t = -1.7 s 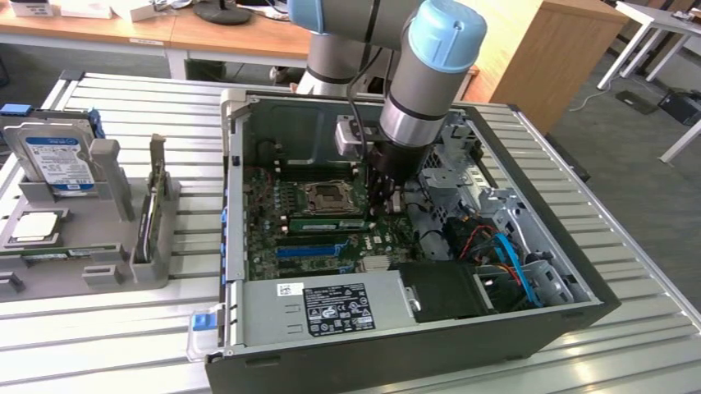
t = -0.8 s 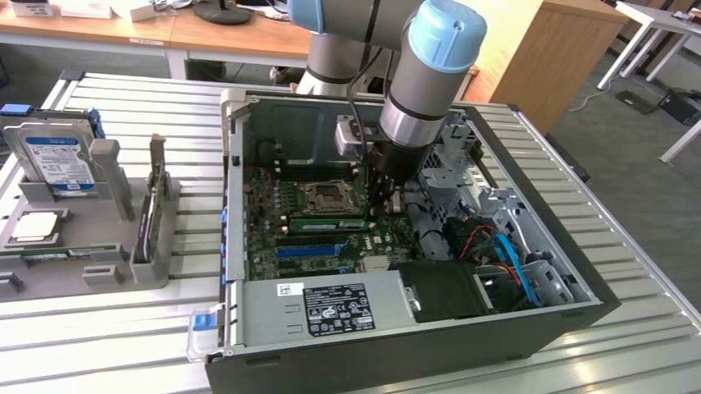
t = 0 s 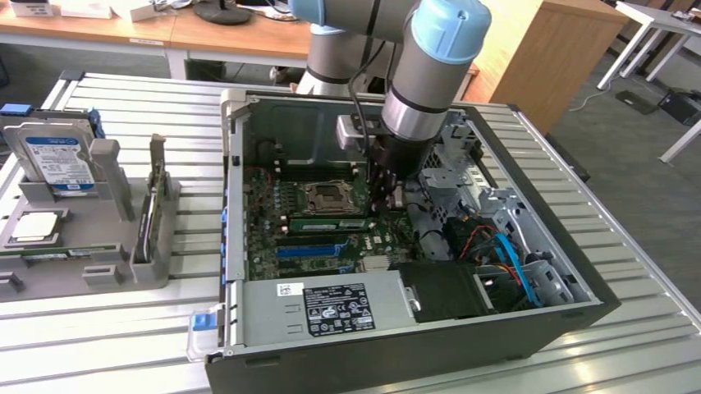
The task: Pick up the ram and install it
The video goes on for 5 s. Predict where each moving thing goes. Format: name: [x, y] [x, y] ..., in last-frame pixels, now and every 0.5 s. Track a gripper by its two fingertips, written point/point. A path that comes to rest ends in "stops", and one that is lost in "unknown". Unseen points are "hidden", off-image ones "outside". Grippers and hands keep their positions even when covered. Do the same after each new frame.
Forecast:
black robot gripper: [371, 214]/[377, 214] [372, 212]/[377, 212] [372, 211]/[378, 211] [371, 211]/[377, 211] [371, 211]/[376, 211] [370, 211]/[375, 211] [369, 211]/[375, 211] [361, 211]/[367, 211] [353, 211]/[359, 211] [346, 212]/[351, 212] [339, 212]/[345, 212]

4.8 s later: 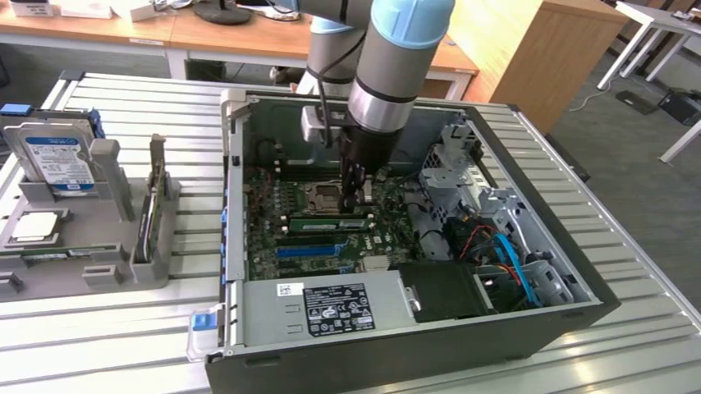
black robot gripper: [343, 212]/[348, 212] [334, 212]/[340, 212] [327, 213]/[333, 213] [321, 213]/[326, 213] [318, 213]/[323, 213] stops

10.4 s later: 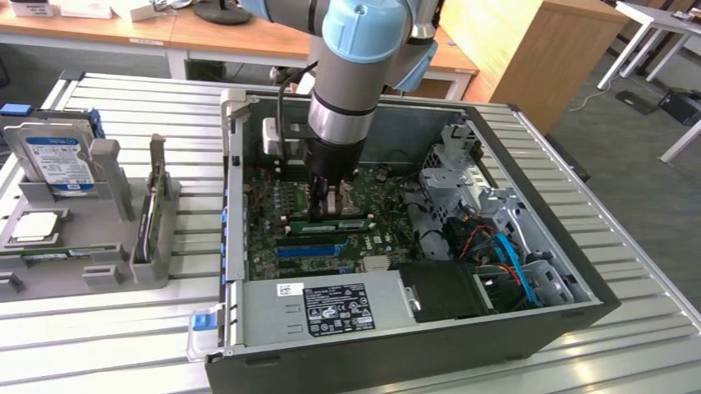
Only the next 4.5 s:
black robot gripper: [313, 222]/[319, 222] [313, 222]/[319, 222] [313, 221]/[319, 221] [313, 218]/[319, 218] [315, 215]/[320, 215] [316, 212]/[321, 212] [316, 211]/[322, 211] [320, 211]/[326, 211] [327, 211]/[332, 211] [333, 210]/[338, 210]

